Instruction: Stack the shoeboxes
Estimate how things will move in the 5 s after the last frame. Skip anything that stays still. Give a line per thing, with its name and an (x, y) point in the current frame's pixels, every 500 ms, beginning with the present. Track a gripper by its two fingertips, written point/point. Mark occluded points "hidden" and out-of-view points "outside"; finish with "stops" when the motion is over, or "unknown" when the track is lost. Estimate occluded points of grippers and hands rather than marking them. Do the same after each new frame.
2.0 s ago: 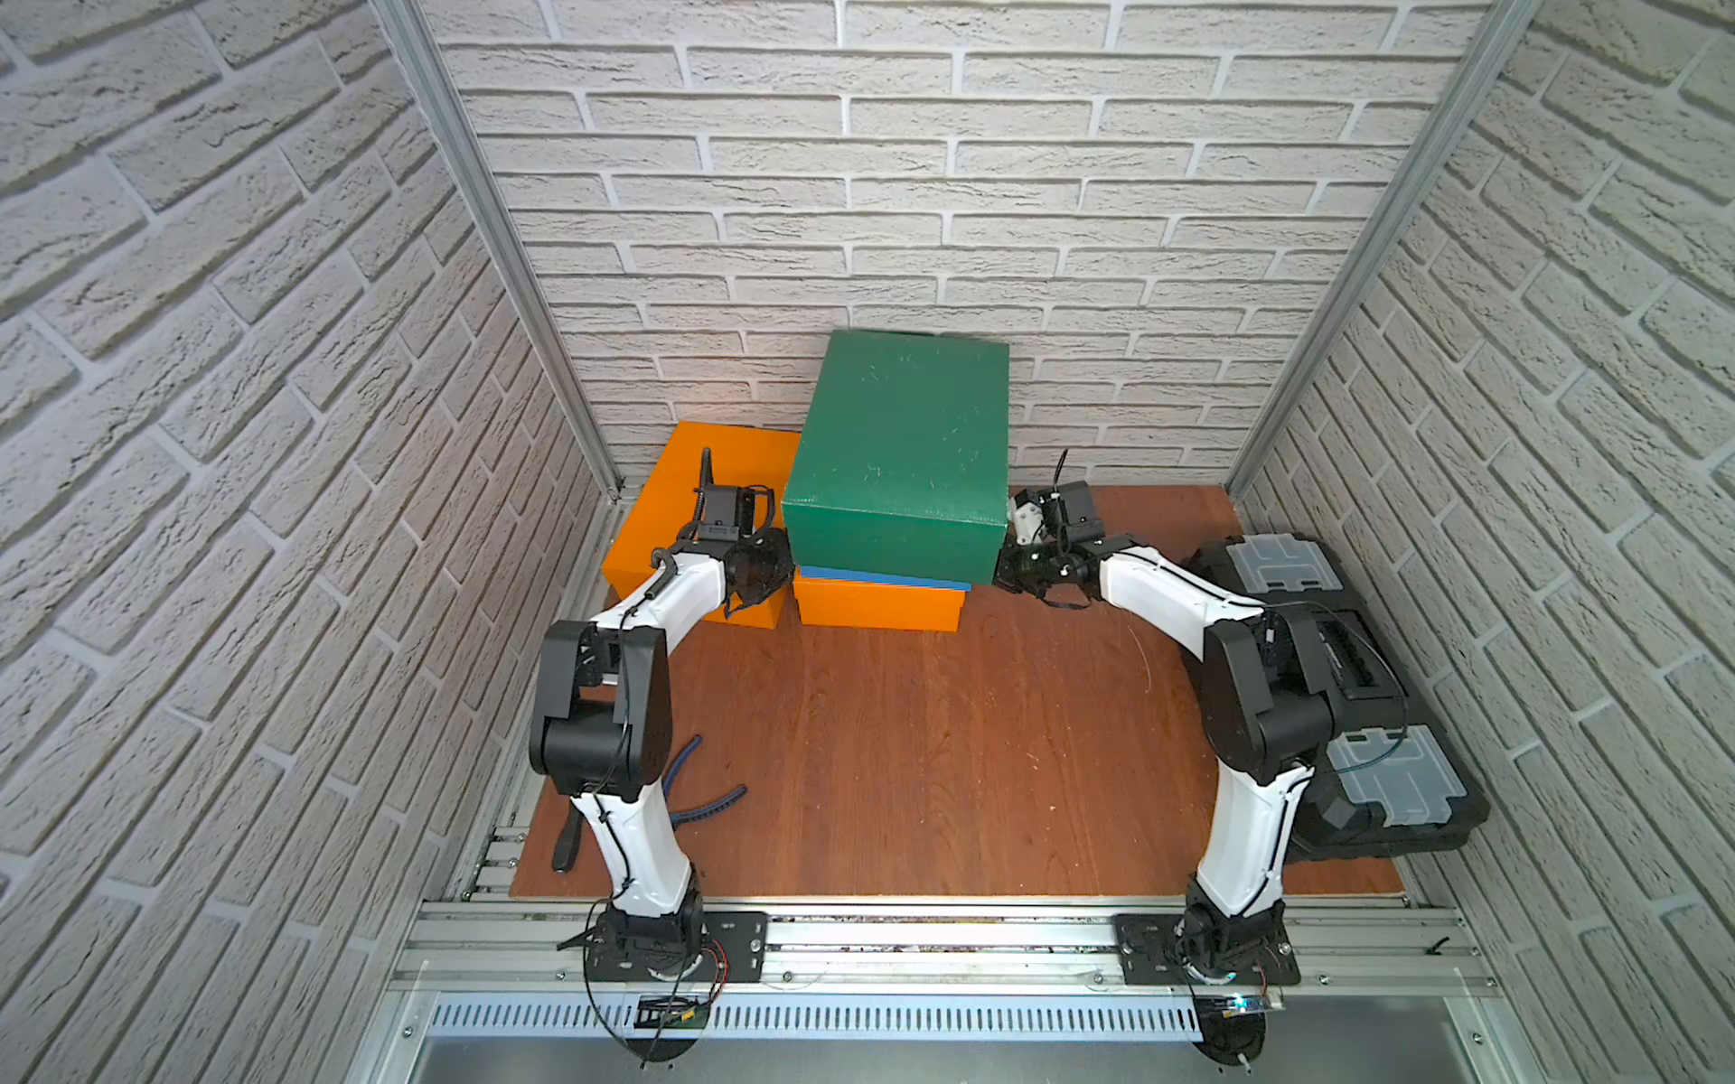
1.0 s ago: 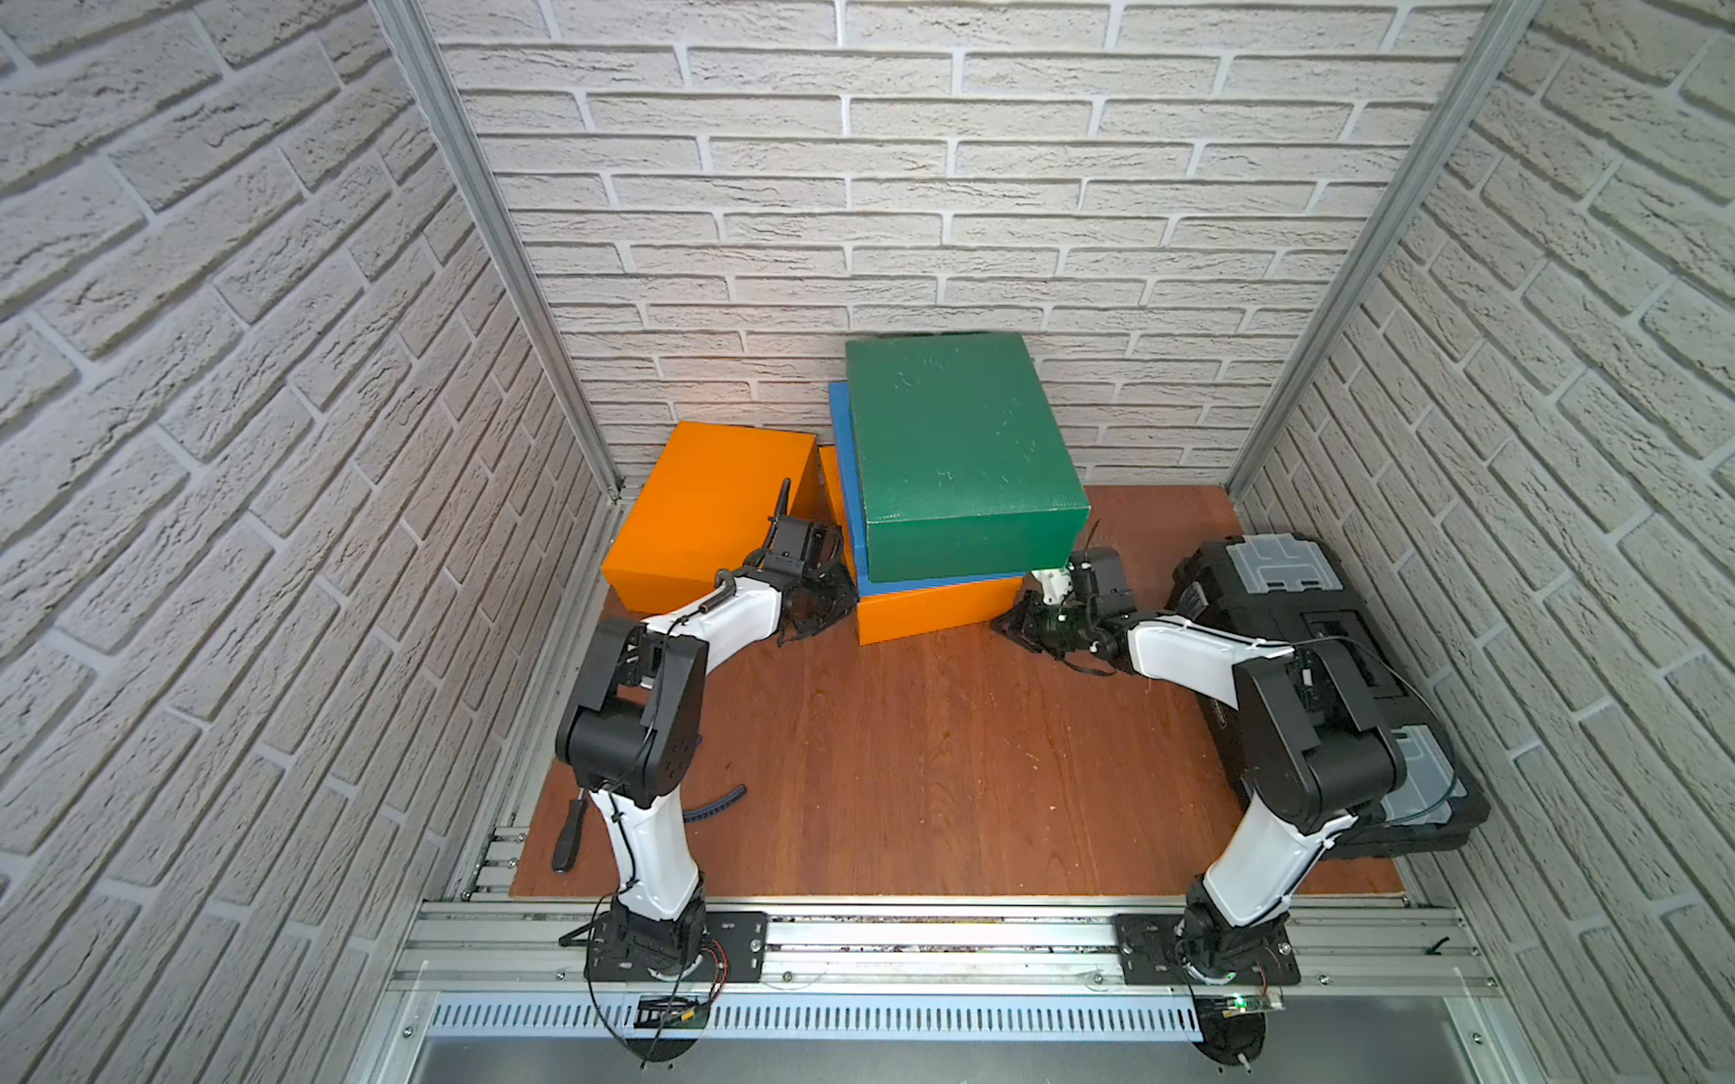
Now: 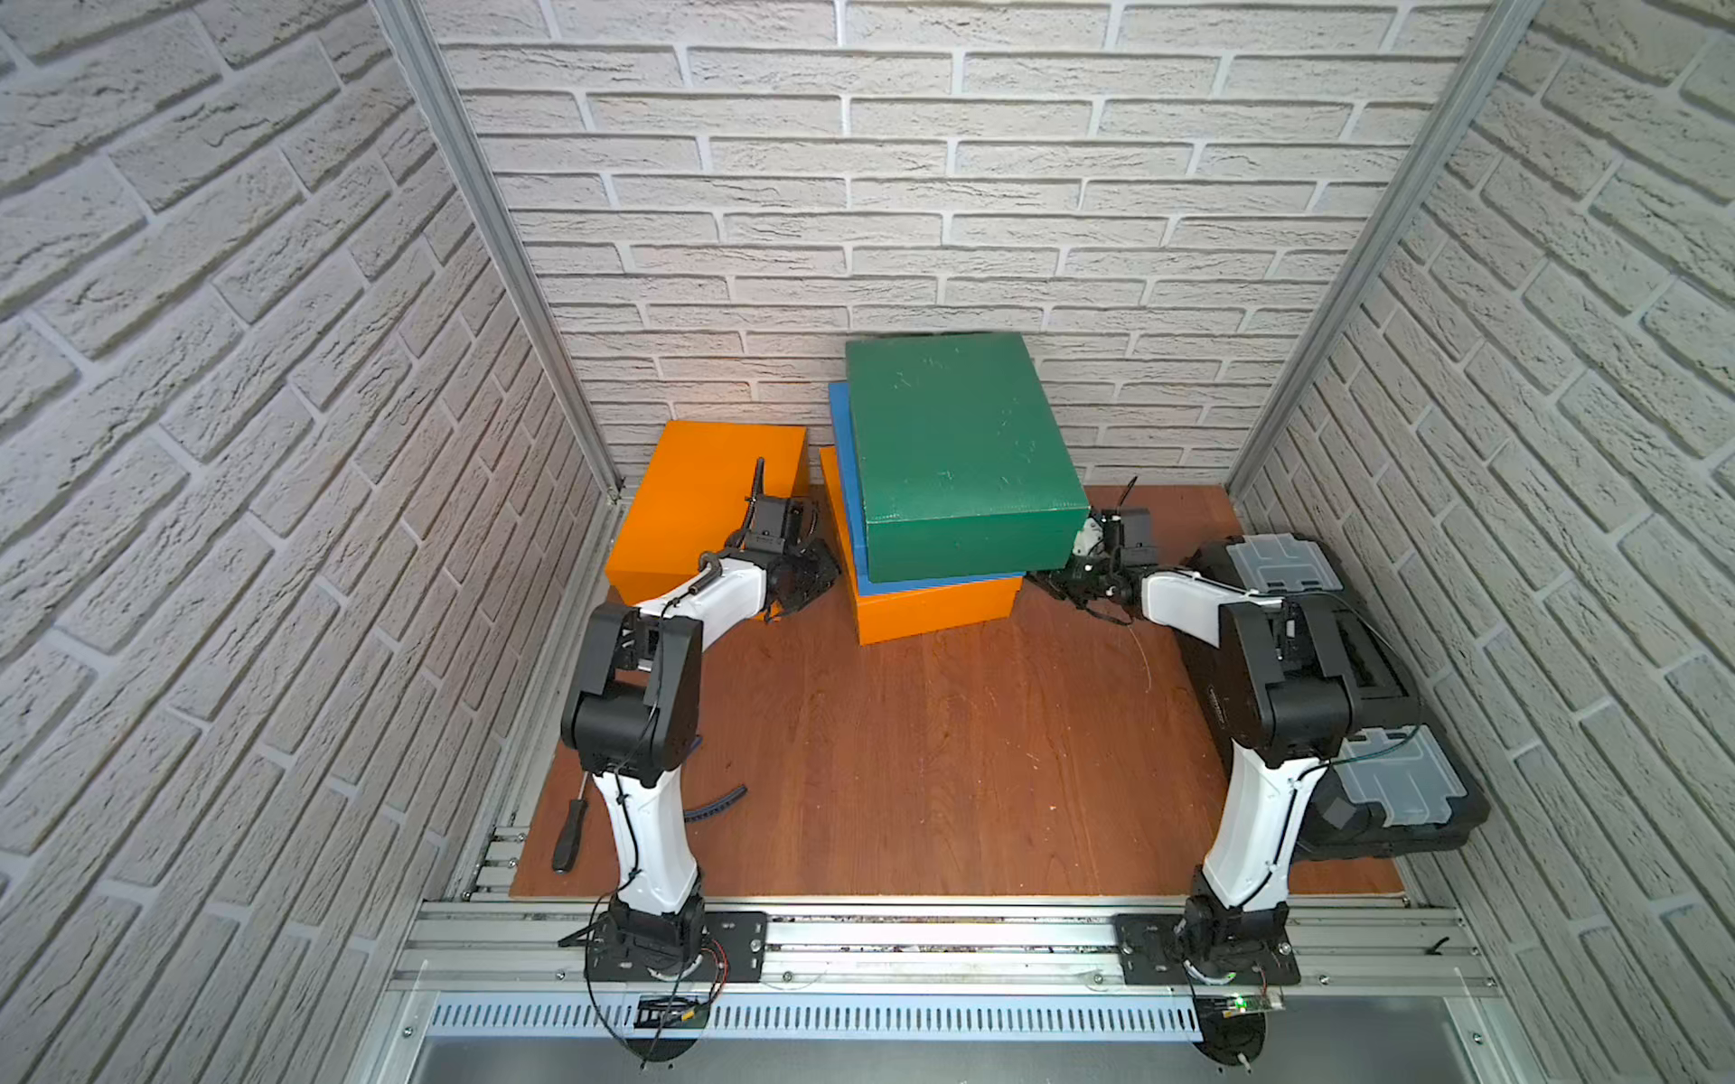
green shoebox: (960, 458) (956, 460) (973, 469) (977, 475) (994, 503) (1010, 528) (1017, 539) stops
blue shoebox: (930, 499) (928, 500) (943, 507) (946, 511) (961, 533) (974, 552) stops
orange shoebox: (922, 547) (916, 549) (927, 553) (931, 557) (948, 579) (963, 598) stops
robot's left gripper: (832, 576)/(833, 575) (841, 577)/(842, 576) (850, 612)/(851, 611) (849, 586)/(850, 585) (857, 599)/(858, 598) (873, 648)/(874, 648) (868, 643)/(870, 642) (836, 593)/(838, 592) (868, 595)/(869, 594) stops
robot's right gripper: (1020, 571)/(1020, 571) (1005, 607)/(1005, 607) (1018, 613)/(1018, 613) (1015, 570)/(1015, 571) (1019, 605)/(1019, 605) (1050, 665)/(1051, 666) (1059, 674)/(1059, 675) (1083, 663)/(1084, 664) (1067, 633)/(1069, 634) stops

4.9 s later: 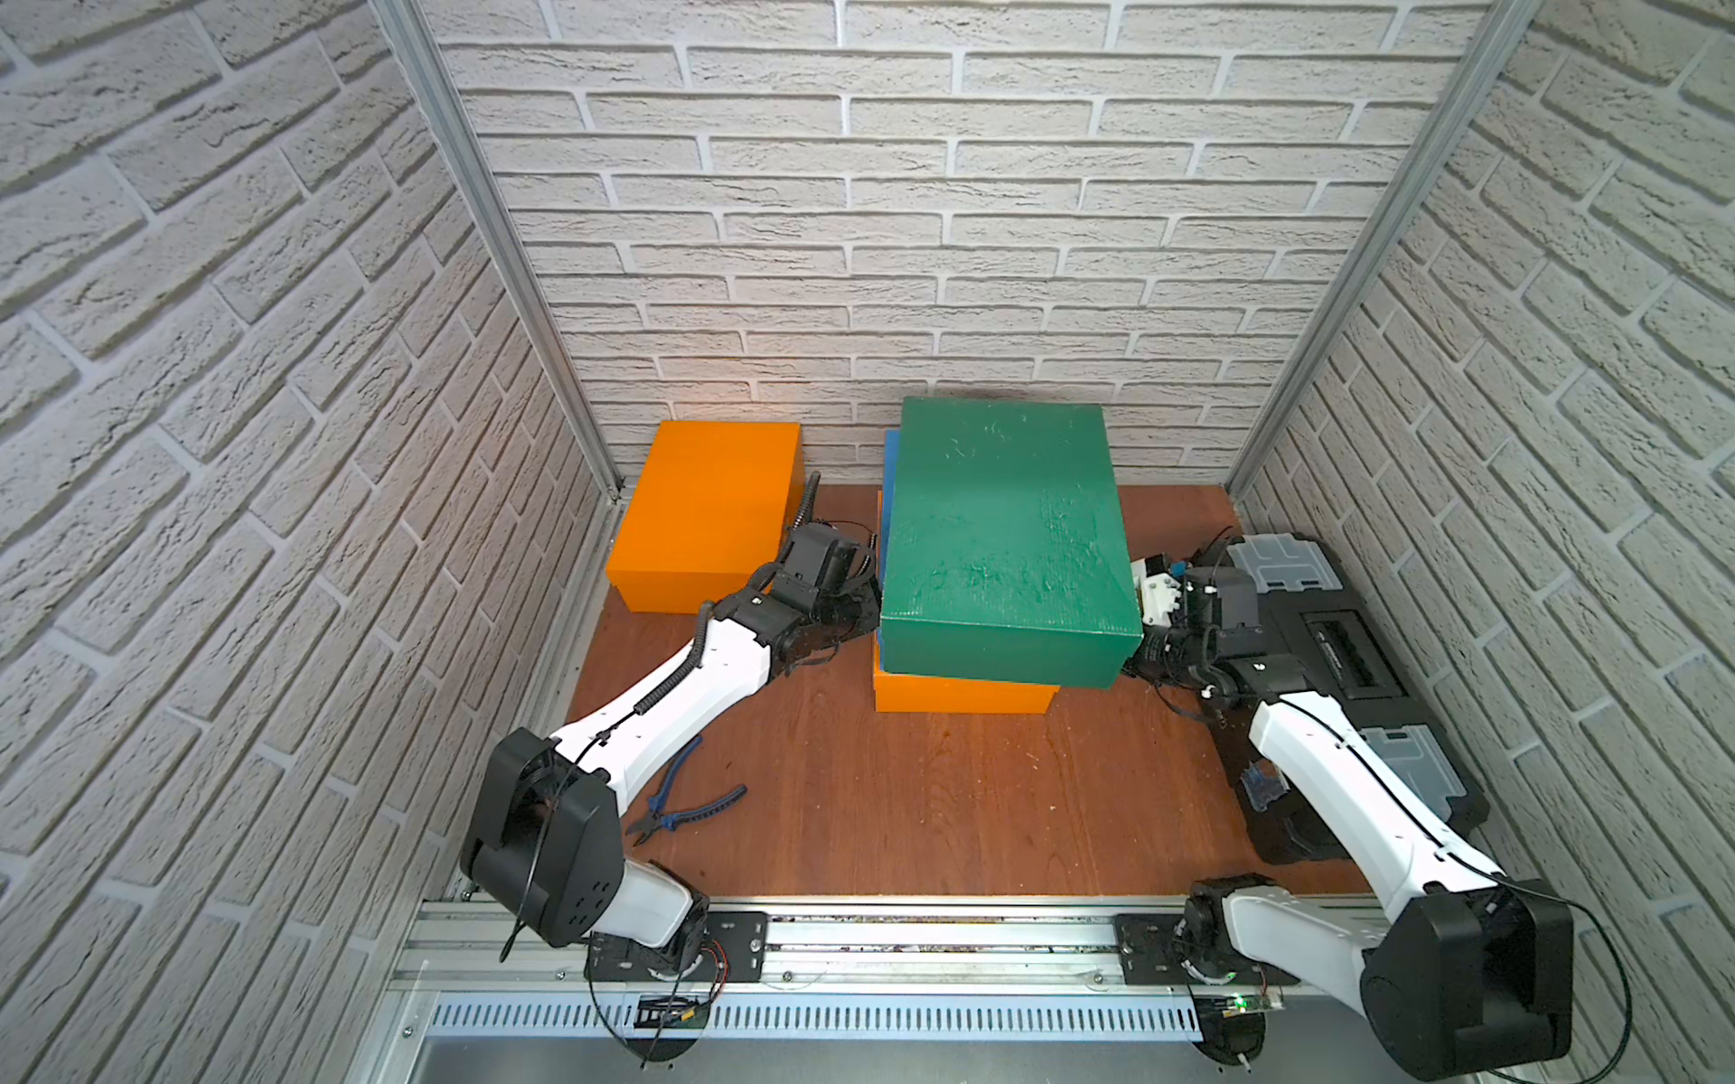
green shoebox: (1006, 545) (1006, 545) (1006, 545) (998, 532) (993, 506) stops
robot's left gripper: (877, 607)/(878, 606) (854, 599)/(855, 598) (846, 564)/(849, 563) (868, 543)/(872, 543) (862, 520)/(866, 519) (863, 516)/(866, 515) (839, 513)/(843, 512) (875, 521)/(878, 520) (876, 521)/(880, 520) (773, 504)/(779, 501) (724, 517)/(727, 515)
robot's right gripper: (1074, 634)/(1076, 636) (1088, 643)/(1091, 644) (1116, 596)/(1120, 598) (1096, 564)/(1100, 565) (1089, 546)/(1093, 548) (1093, 538)/(1097, 540) (1103, 555)/(1106, 556) (1092, 536)/(1095, 537) (1098, 518)/(1101, 519) (1134, 549)/(1138, 550) (1139, 656)/(1144, 656)

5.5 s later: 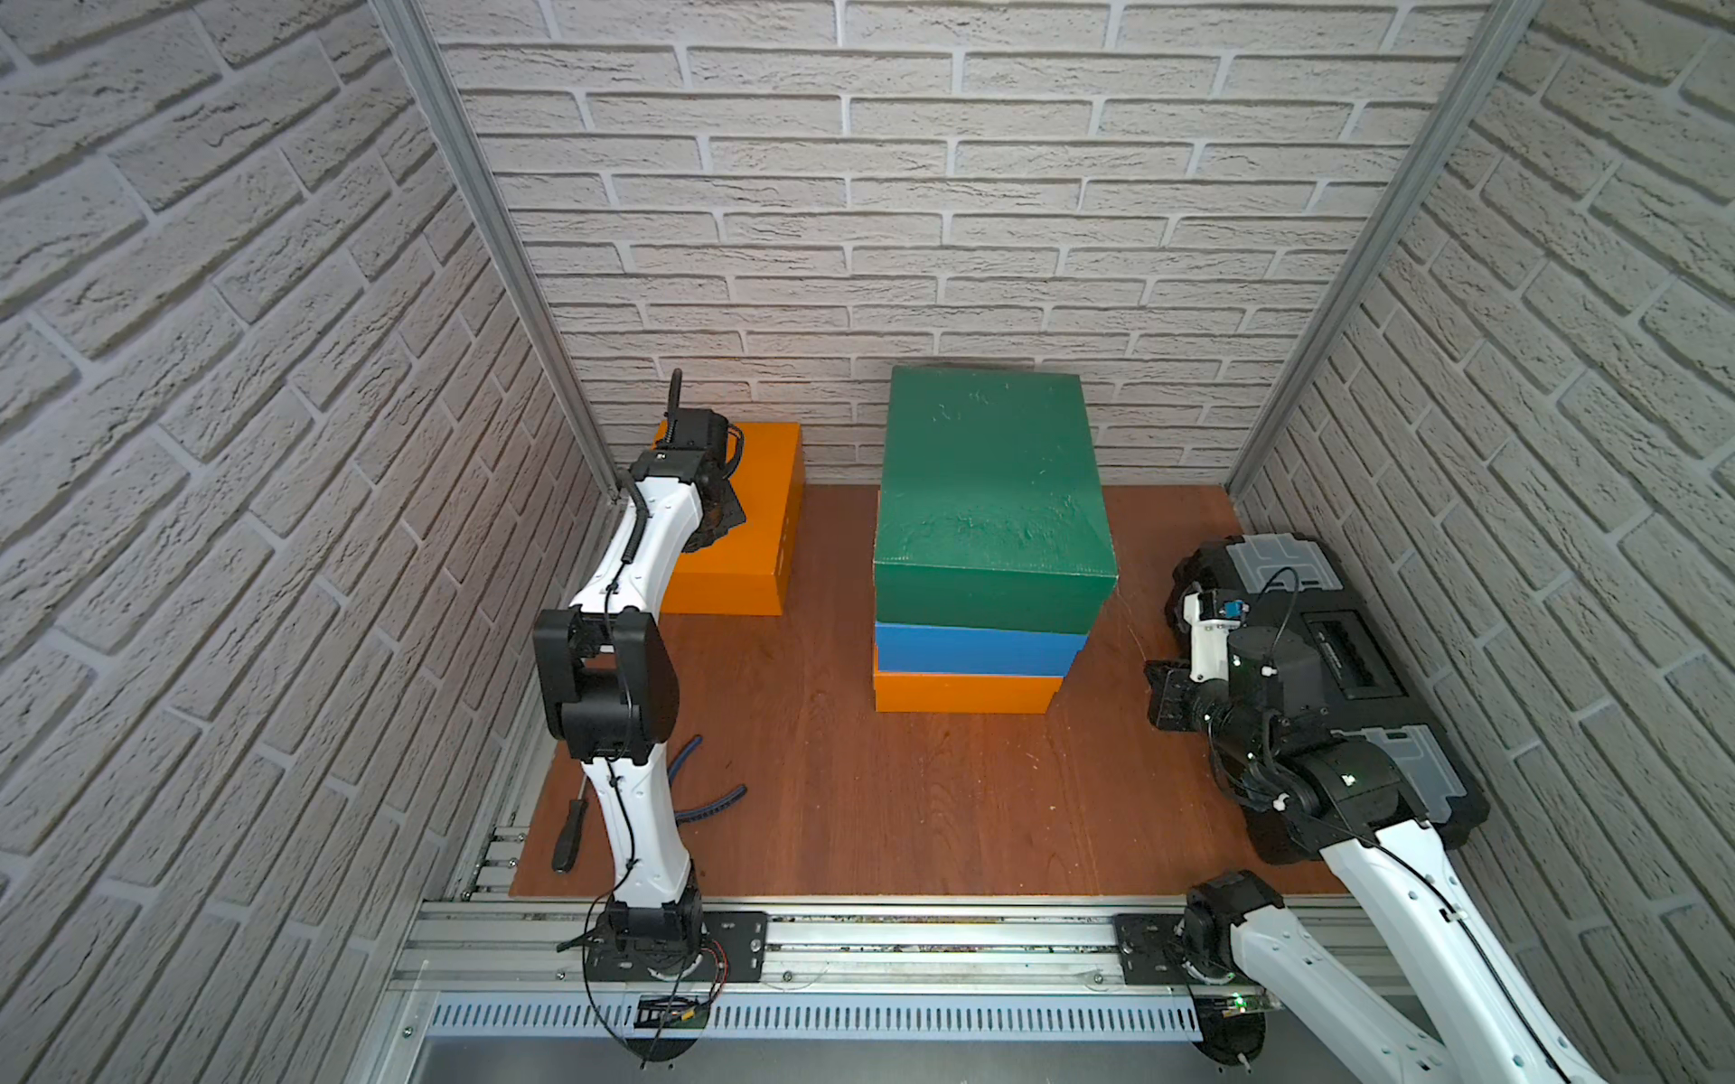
orange shoebox: (708, 515) (708, 515) (708, 515) (723, 538) stops
robot's left gripper: (701, 530)/(705, 528) (673, 545)/(676, 544) (684, 546)/(686, 545) (702, 566)/(704, 565) (722, 623)/(725, 621) (707, 541)/(710, 539) (721, 567)/(723, 565) (716, 590)/(719, 588) (703, 637)/(705, 635) (706, 565)/(708, 564) (712, 582)/(714, 581)
robot's right gripper: (1146, 667)/(1151, 668) (1137, 674)/(1142, 674) (1131, 674)/(1136, 675) (1126, 669)/(1130, 669) (1097, 677)/(1102, 676) (1042, 716)/(1048, 713) (1006, 739)/(1012, 735) (990, 725)/(1005, 716) (984, 719)/(984, 719) (970, 723)/(970, 723) (966, 725)/(966, 725)

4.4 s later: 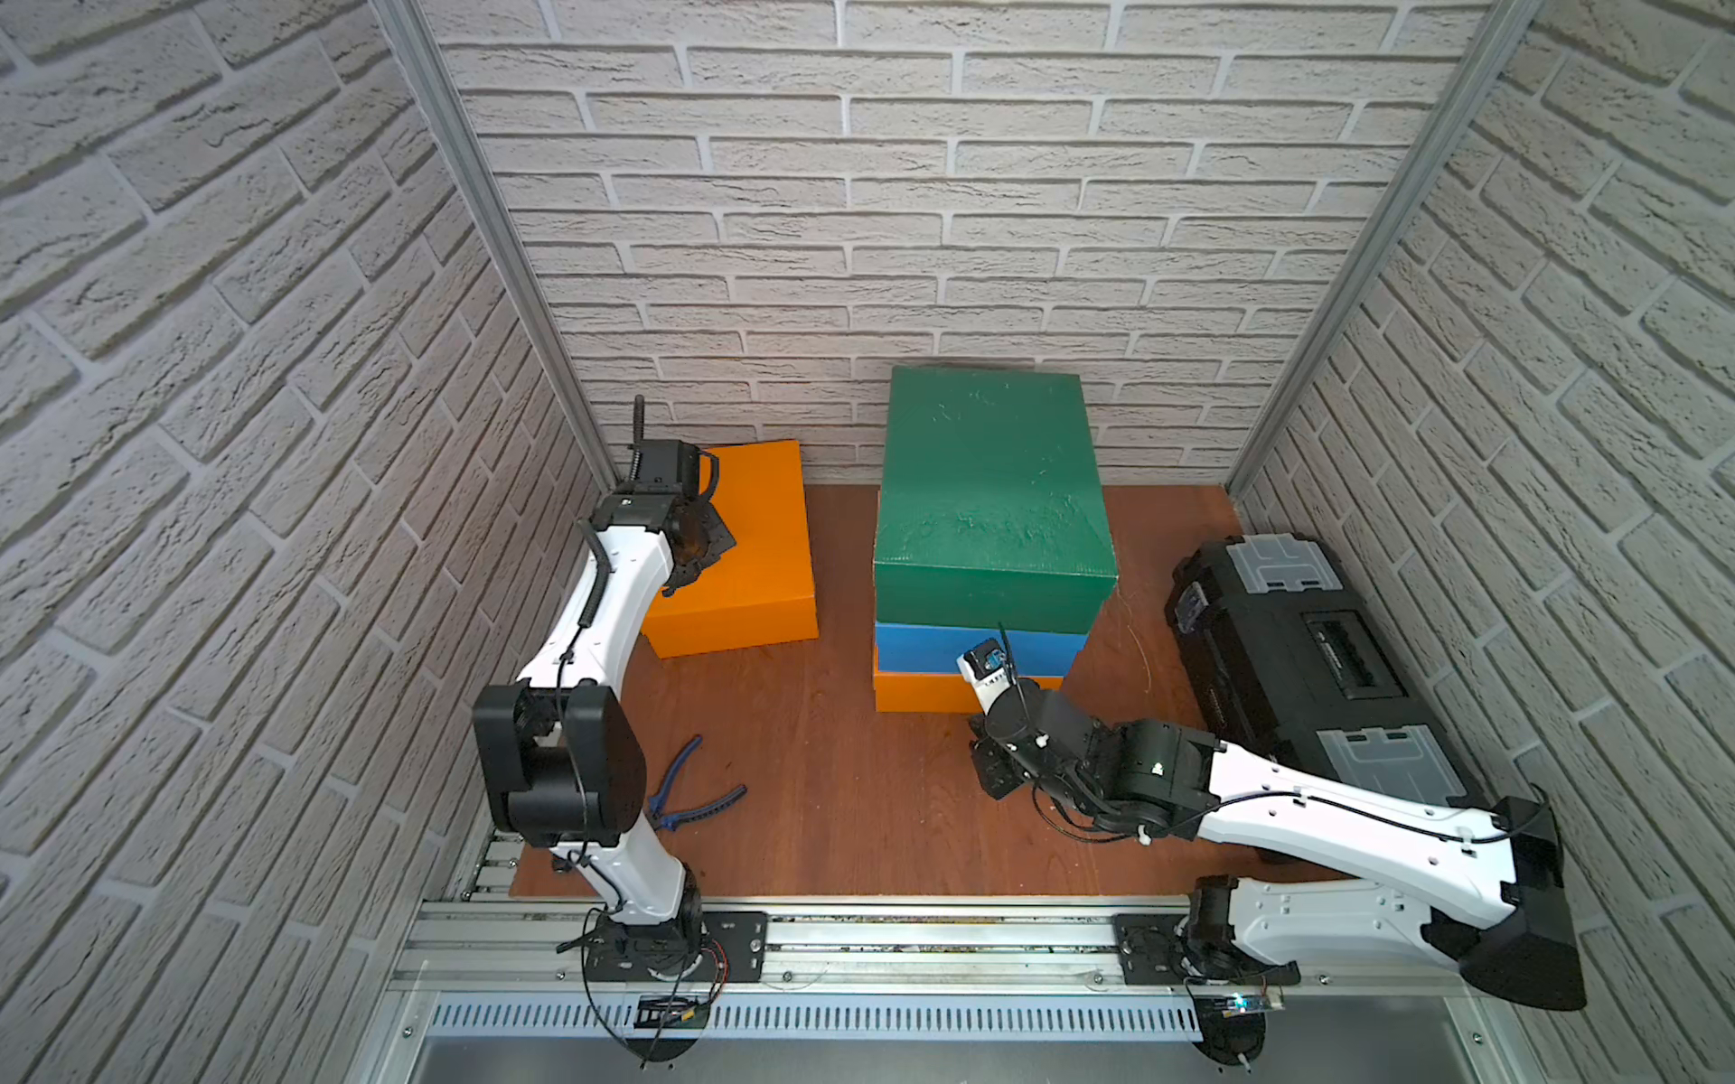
orange shoebox: (729, 547) (729, 547) (723, 560) (717, 592) (713, 605) stops
robot's left gripper: (701, 553)/(702, 552) (713, 581)/(714, 580) (706, 596)/(707, 595) (696, 636)/(697, 635) (695, 651)/(698, 650) (677, 618)/(686, 612) (609, 647)/(665, 606) (597, 669)/(653, 616) (613, 678)/(661, 625) (626, 670)/(667, 619) (632, 666)/(665, 623)
robot's right gripper: (971, 724)/(971, 724) (968, 724)/(968, 724) (939, 738)/(940, 738) (873, 726)/(878, 723) (780, 731)/(797, 713) (755, 706)/(787, 680) (763, 648)/(801, 626) (775, 642)/(828, 621) (757, 634)/(809, 625) stops

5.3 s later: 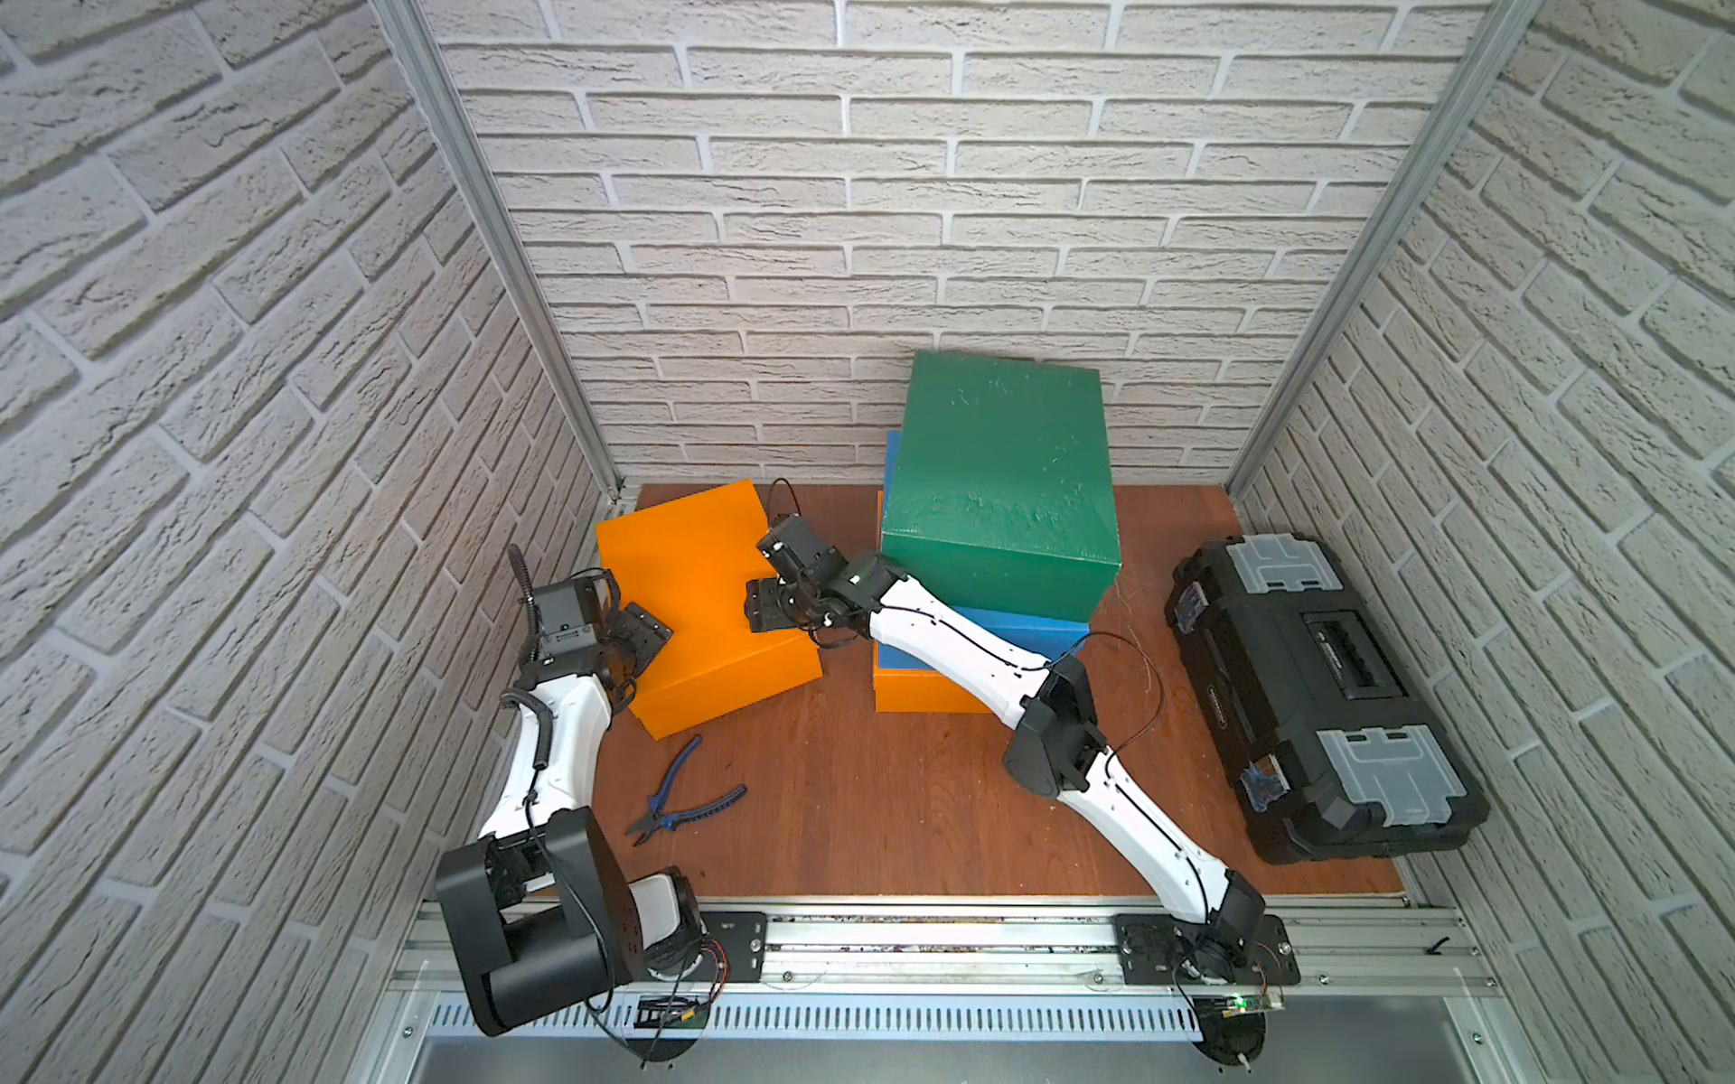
green shoebox: (1000, 485) (1000, 485) (1000, 485) (1000, 485) (1000, 485) (1000, 485) (1000, 485) (1000, 485) (1000, 485) (1010, 485) (1060, 482)
orange shoebox: (705, 607) (695, 600) (683, 572) (671, 543) (659, 511) (643, 476) (671, 443) (722, 408) (821, 371) (880, 403) (740, 564)
robot's left gripper: (628, 668)/(661, 624) (619, 665)/(651, 620) (608, 662)/(641, 614) (604, 644)/(638, 595) (584, 619)/(618, 569) (566, 607)/(602, 556) (572, 580)/(604, 531) (624, 529)/(659, 488) (689, 467)/(740, 439) (818, 391)/(868, 369) (864, 372)/(912, 353)
robot's right gripper: (745, 610)/(788, 605) (740, 601)/(781, 593) (732, 586)/(774, 573) (734, 564)/(778, 547) (730, 540)/(778, 520) (727, 528)/(781, 504) (749, 522)/(807, 494) (795, 499)/(856, 473) (861, 474)/(927, 451) (856, 504)/(919, 473) (837, 554)/(885, 523)

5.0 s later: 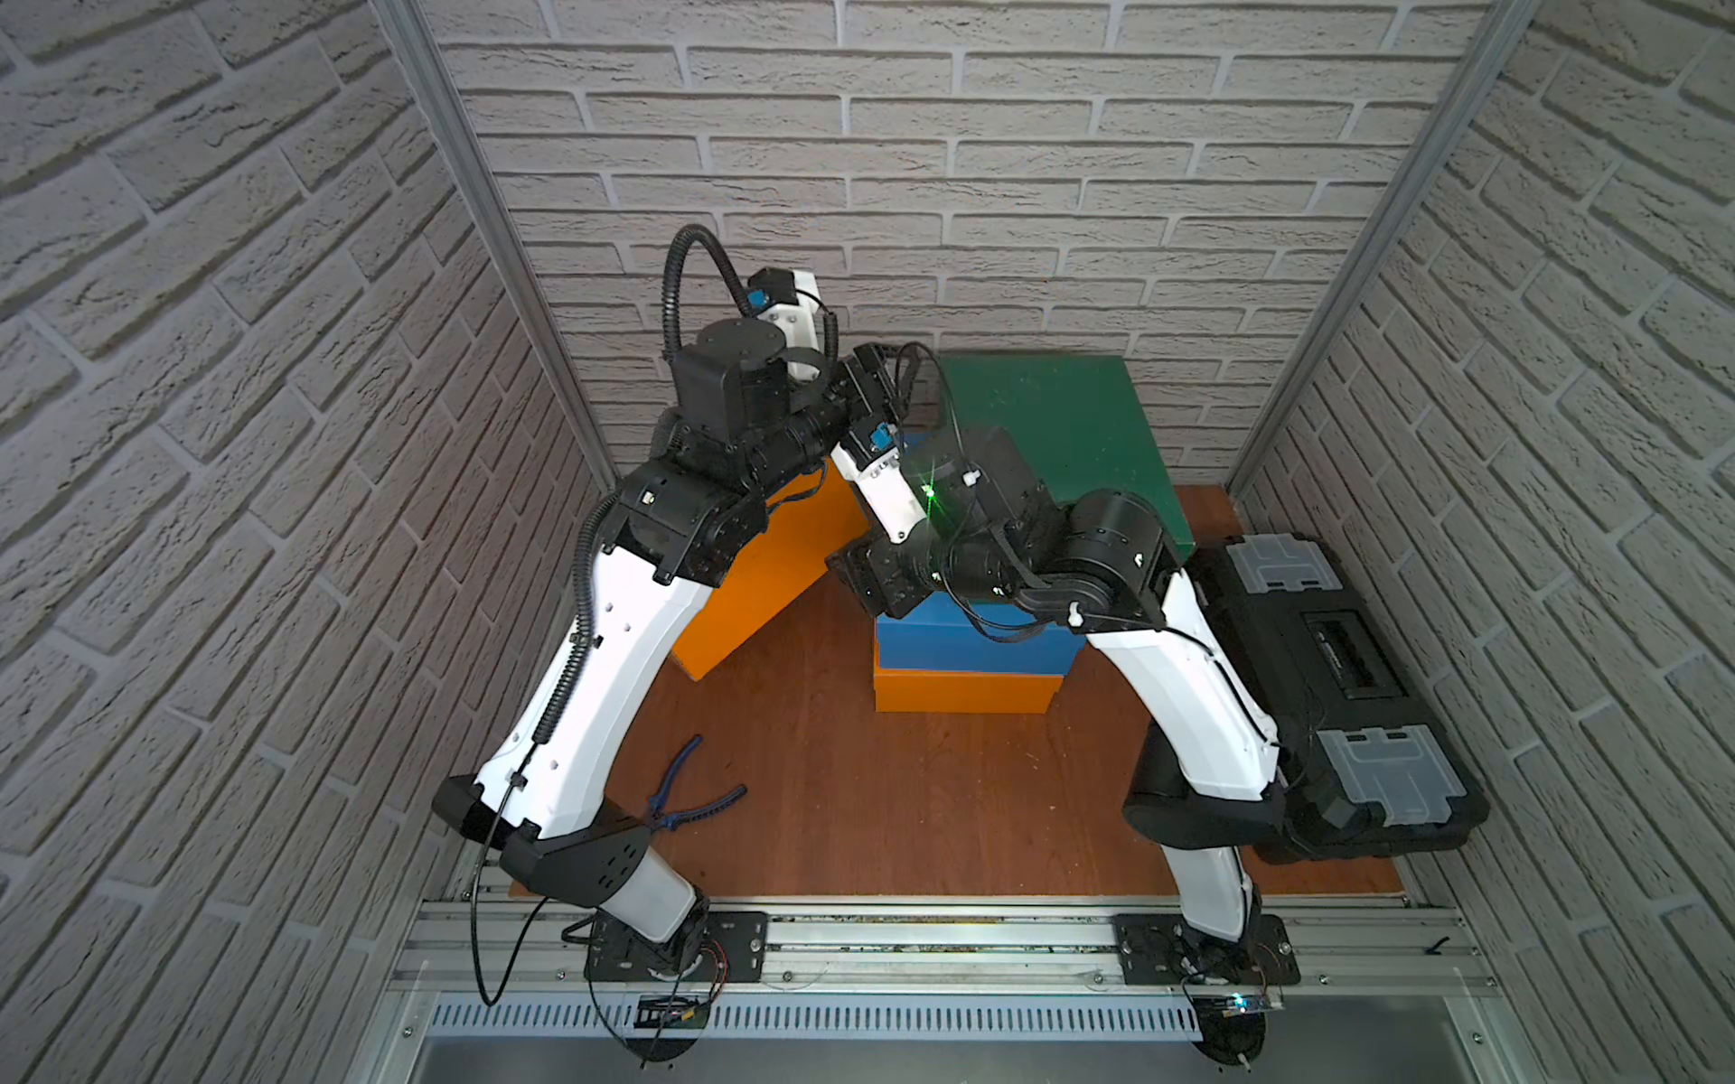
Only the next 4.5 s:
robot's left gripper: (864, 372)/(912, 353) (741, 443)/(781, 416) (722, 492)/(759, 462) (725, 501)/(759, 470) (730, 507)/(761, 476) (717, 502)/(758, 464) (659, 487)/(713, 444) (630, 516)/(685, 478) (622, 524)/(674, 487) (614, 506)/(668, 478)
robot's right gripper: (837, 555)/(885, 523) (827, 562)/(872, 537) (894, 559)/(942, 536) (1146, 482)/(1212, 472) (1138, 581)/(1192, 572) (1054, 583)/(1102, 570) (878, 663)/(923, 623) (750, 744)/(793, 696) (759, 673)/(808, 654) (715, 665)/(775, 649)

